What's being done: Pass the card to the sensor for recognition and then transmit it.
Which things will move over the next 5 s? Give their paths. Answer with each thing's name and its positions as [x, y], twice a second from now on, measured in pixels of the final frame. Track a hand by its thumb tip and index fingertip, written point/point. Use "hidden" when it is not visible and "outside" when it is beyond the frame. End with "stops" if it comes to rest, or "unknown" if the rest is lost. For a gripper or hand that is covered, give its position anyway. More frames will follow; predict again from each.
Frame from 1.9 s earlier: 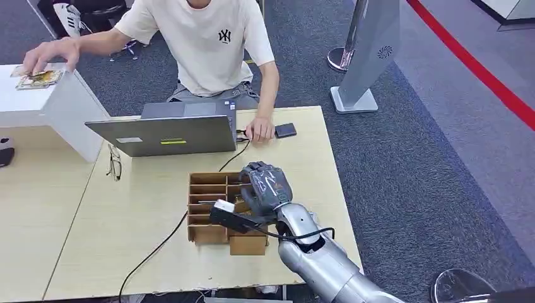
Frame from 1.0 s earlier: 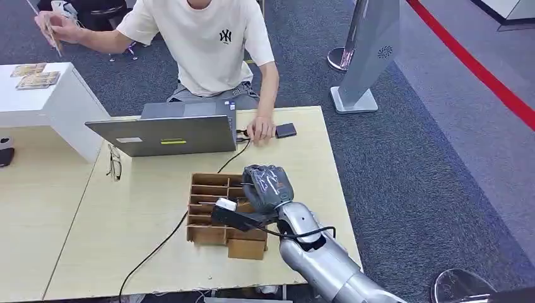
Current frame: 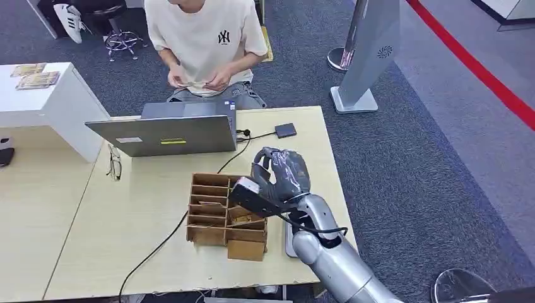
yellow printed card: [261, 174] hidden hidden hidden hidden hidden [315, 187] stops
yellow printed card: [195, 85] [217, 85] [240, 85] [244, 88] [246, 88] [249, 105] [252, 117] stops
yellow printed card: [28, 69] [30, 68] [31, 67] [34, 56] [31, 53] [121, 61] [195, 74] [223, 86] [251, 118] [249, 180] hidden
gray robot hand: [254, 165]/[256, 159] [261, 154]/[259, 150] [269, 144]/[263, 142] [272, 127]/[265, 126] [269, 130]/[261, 129] [231, 182]/[224, 152] [197, 237]/[187, 191] [189, 261]/[176, 228] [188, 256]/[176, 232] [181, 251]/[170, 233] [177, 251]/[167, 235]
human hand on the left: [184, 81]/[181, 86] [123, 71]/[111, 80] [62, 61]/[40, 73] [44, 52]/[29, 60] [41, 48]/[25, 56] [126, 59]/[121, 66] [194, 74]/[195, 79] [195, 83]/[193, 88] [191, 83]/[186, 88] stops
human hand on the right: [206, 81]/[205, 86] [224, 80]/[223, 87] [241, 79]/[241, 88] [246, 82]/[247, 91] [249, 82]/[250, 91] [223, 71]/[221, 79] [205, 70]/[200, 77] [228, 78]/[225, 84] [258, 108]/[258, 116] [263, 171]/[264, 180] [266, 140]/[272, 148]

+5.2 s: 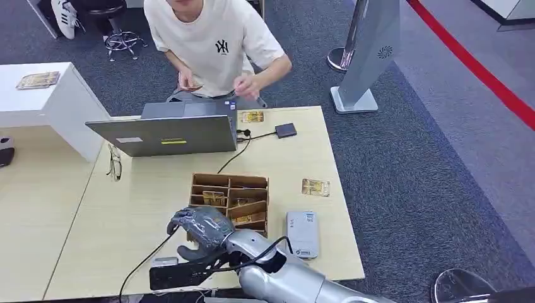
yellow printed card: hidden hidden hidden hidden hidden [203, 224] [201, 222] [200, 199] [208, 176] [222, 142] [236, 117]
gray robot hand: [179, 249]/[169, 232] [188, 238]/[182, 223] [195, 234]/[190, 223] [197, 234]/[192, 223] [197, 232]/[193, 223] [198, 227]/[196, 222] [193, 222]/[196, 217] [199, 198]/[197, 193] [209, 171]/[210, 166] [221, 136]/[225, 129] [234, 107]/[240, 99]
human hand on the left: [192, 85]/[188, 90] [191, 81]/[191, 87] [190, 80]/[188, 85] [186, 80]/[188, 86] [84, 36]/[81, 47] [30, 64]/[21, 79] [66, 81]/[32, 96] [29, 64]/[16, 72] [110, 77]/[107, 87] [156, 83]/[156, 91] [166, 83]/[165, 90]
human hand on the right: [236, 84]/[237, 92] [199, 79]/[196, 85] [196, 79]/[193, 84] [201, 80]/[199, 85] [201, 81]/[200, 86] [206, 88]/[205, 94] [206, 90]/[205, 95] [219, 86]/[217, 93] [245, 99]/[249, 105] [236, 106]/[247, 115] [227, 106]/[240, 119]

